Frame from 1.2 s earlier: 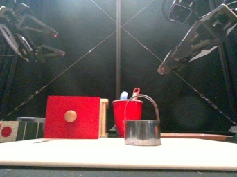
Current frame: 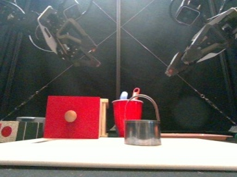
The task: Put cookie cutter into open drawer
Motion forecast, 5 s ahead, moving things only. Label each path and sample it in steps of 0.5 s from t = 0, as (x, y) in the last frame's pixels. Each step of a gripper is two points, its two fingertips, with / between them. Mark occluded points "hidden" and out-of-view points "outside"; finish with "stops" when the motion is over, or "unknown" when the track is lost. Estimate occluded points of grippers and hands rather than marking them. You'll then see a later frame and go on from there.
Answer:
metal cookie cutter with handle: (143, 121) (143, 121) (143, 121) (143, 121) (142, 121) (125, 105) (105, 83) (86, 84) (78, 99) (78, 108) hidden
left gripper: (95, 50)/(99, 65) (121, 78)/(122, 89) (136, 86)/(132, 95) (146, 108)/(139, 114) (145, 114)/(141, 116) (128, 98)/(126, 100) (108, 79)/(106, 80) (88, 80)/(86, 81) (79, 95)/(78, 96) (79, 105)/(77, 106) (81, 104)/(76, 105)
right gripper: (168, 75)/(174, 70) (177, 84)/(194, 74) (180, 88)/(198, 79) (185, 93)/(203, 84) (188, 97)/(207, 88) (190, 99)/(208, 90) (191, 100)/(209, 91) (192, 101)/(210, 92) stops

